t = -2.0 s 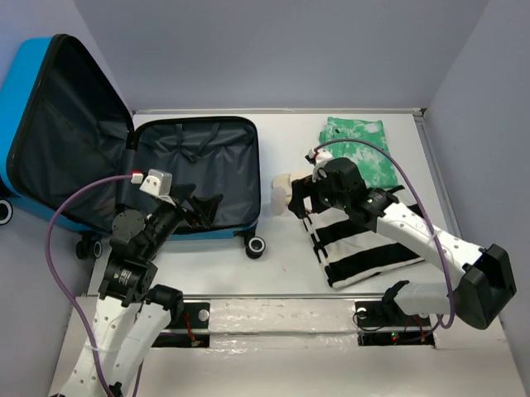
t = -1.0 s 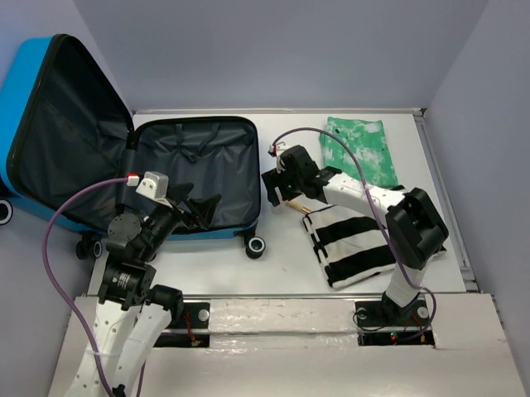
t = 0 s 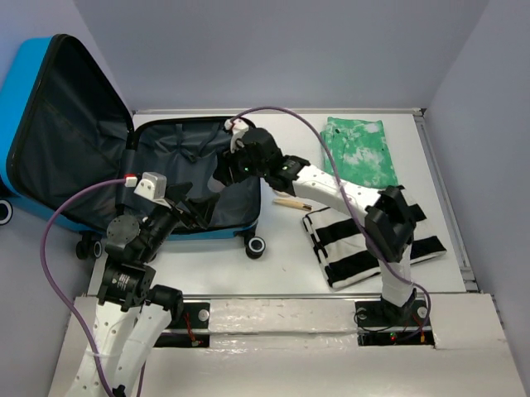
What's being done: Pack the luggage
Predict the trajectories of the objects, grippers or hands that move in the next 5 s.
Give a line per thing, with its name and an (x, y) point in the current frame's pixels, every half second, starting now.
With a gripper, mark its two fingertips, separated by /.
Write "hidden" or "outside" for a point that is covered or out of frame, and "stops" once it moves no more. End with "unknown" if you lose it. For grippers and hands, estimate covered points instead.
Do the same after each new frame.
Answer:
small clear bottle: (219, 179) (200, 209) stops
round beige compact: hidden (302, 182) hidden (302, 182) (302, 182) (302, 182) (304, 183) (298, 182) (237, 193) (230, 194) (230, 194)
round beige compact: (284, 184) (284, 184) (284, 184) (284, 184) (284, 184) (284, 184) (284, 184) (284, 184) (284, 184) (284, 184) (284, 172)
robot's right gripper: (214, 175)/(224, 168) (257, 170)/(266, 165) (296, 189)/(308, 185) (292, 182)/(303, 178) (292, 180)/(301, 176) (292, 173)/(301, 170) (294, 184)/(299, 182) (297, 173)/(297, 173) (219, 171)/(239, 156) (295, 178)/(310, 176) (295, 185)/(297, 185)

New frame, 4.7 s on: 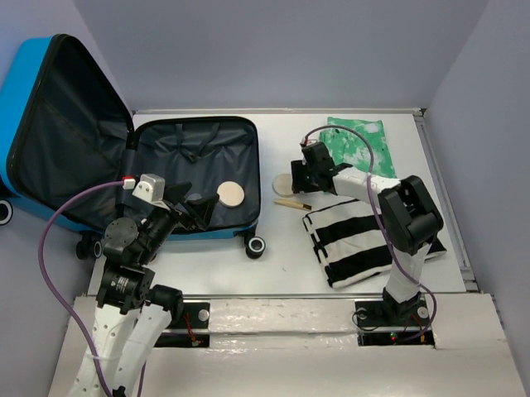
round beige compact: (284, 184) (285, 164) (231, 176) (185, 202) (176, 212) stops
slim beige cosmetic tube: (292, 204) (292, 204) (292, 204) (292, 204) (293, 202) (284, 175) hidden hidden (161, 207) stops
robot's left gripper: (191, 182)/(217, 192) (192, 182)/(218, 192) (192, 182)/(218, 192) (192, 183)/(218, 193) (193, 183)/(218, 193) (192, 183)/(218, 193) (191, 183)/(217, 191) (215, 190)/(236, 201) (263, 211)/(282, 222) (290, 220)/(317, 227) (301, 223)/(328, 230)
robot's right gripper: (294, 187)/(308, 186) (298, 185)/(298, 185) (246, 151)/(258, 147) (287, 191)/(303, 183) (291, 205)/(298, 201) (295, 186)/(297, 185) (217, 170)/(236, 160) (398, 176)/(417, 196) (426, 225)/(435, 253) (422, 237)/(429, 265) (418, 243)/(426, 263)

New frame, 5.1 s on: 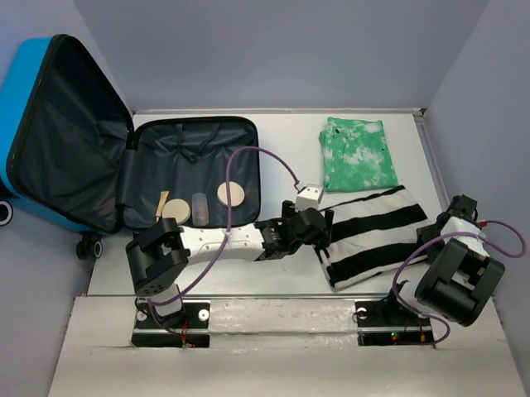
black-and-white striped garment: (373, 237) (373, 236) (374, 235) (372, 227) (365, 207) (315, 175) (216, 150) (195, 175) (192, 182) stops
robot's left gripper: (302, 223)/(329, 230) (299, 221)/(325, 228) (304, 219)/(328, 225) (323, 223)/(323, 223) (324, 204)/(324, 204) (285, 155)/(285, 155) (159, 132)/(159, 132) (134, 179)/(140, 174) (134, 175)/(160, 158) (228, 165)/(257, 164) (284, 184)/(312, 190)
robot's right gripper: (419, 242)/(426, 260) (424, 227)/(431, 244) (424, 230)/(427, 236) (422, 232)/(423, 233) (426, 205)/(426, 206) (379, 142)/(380, 143) (259, 111)/(260, 112) (231, 141)/(244, 145) (261, 125)/(283, 128) (374, 181)/(392, 199) (389, 179)/(390, 181)

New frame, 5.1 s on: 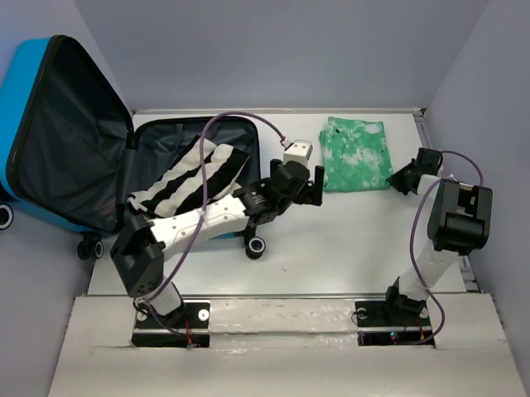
green tie-dye garment: (357, 155) (360, 176) (358, 177) (356, 176) (355, 174) (351, 166) (293, 137) (257, 147) (228, 167) (208, 182) (208, 182)
robot's left gripper: (293, 183)/(321, 188) (304, 180)/(330, 183) (305, 178)/(329, 181) (310, 185)/(330, 187) (320, 186)/(323, 186) (315, 180)/(319, 180) (264, 140)/(268, 139) (142, 167)/(168, 153) (115, 161)/(143, 144) (69, 228)/(92, 203) (58, 219)/(73, 202)
robot's right gripper: (388, 181)/(388, 181) (370, 207)/(378, 220) (386, 174)/(400, 193) (376, 163)/(388, 180) (376, 170)/(376, 171) (369, 157)/(369, 158) (321, 122)/(321, 123) (219, 151)/(232, 153) (229, 153)/(248, 150) (250, 163)/(269, 156) (249, 175)/(267, 166)

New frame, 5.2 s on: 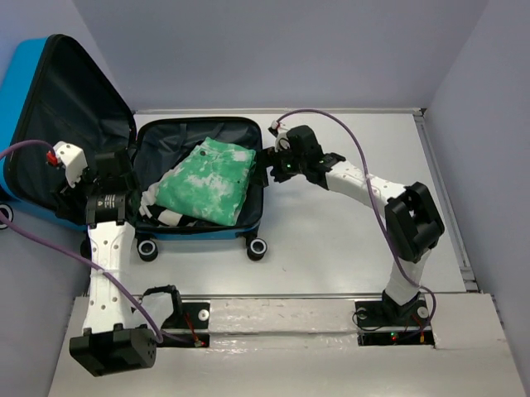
blue fish-print suitcase: (125, 154) (124, 153) (149, 151) (189, 160) (215, 167) (241, 173) (252, 175) (252, 175) (253, 175) (248, 175) (239, 173)
robot's left gripper: (56, 213)/(68, 199) (53, 212)/(53, 210) (103, 182)/(103, 182) (202, 188)/(203, 188) (220, 170)/(256, 171) (160, 160)/(190, 147) (159, 129)/(182, 114) (173, 95)/(193, 83) (197, 113)/(215, 105) (186, 130)/(203, 119) (170, 160)/(183, 144)
robot's right gripper: (251, 180)/(269, 174) (253, 188)/(267, 185) (260, 181)/(262, 181) (260, 179)/(262, 179) (262, 178)/(265, 178) (308, 172)/(316, 173) (343, 144)/(350, 145) (272, 227)/(272, 227) (296, 232)/(296, 232) (310, 212)/(310, 212) (300, 153)/(300, 153)

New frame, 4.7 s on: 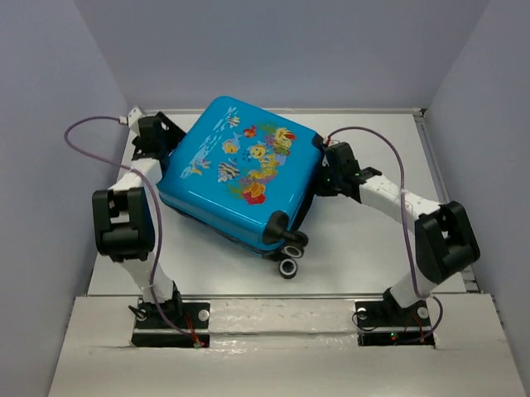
blue fish-print suitcase: (242, 179) (238, 169) (238, 164) (241, 161) (240, 161) (236, 156) (234, 154) stops
robot's left gripper: (168, 147)/(183, 131) (170, 176)/(186, 161) (180, 167)/(203, 153) (162, 111)/(187, 97) (148, 106)/(169, 92) (169, 126)/(186, 114) (162, 135)/(182, 122) (175, 145)/(202, 140) (223, 224)/(244, 224) (226, 224)/(246, 220) (210, 211)/(232, 202)
robot's right gripper: (311, 191)/(311, 191) (277, 127)/(283, 128) (261, 102)/(278, 101) (307, 175)/(307, 175) (305, 189)/(305, 189) (301, 175)/(301, 175) (299, 148)/(313, 146) (300, 195)/(301, 195) (277, 214)/(283, 208) (272, 207)/(278, 200) (272, 200)/(272, 200)

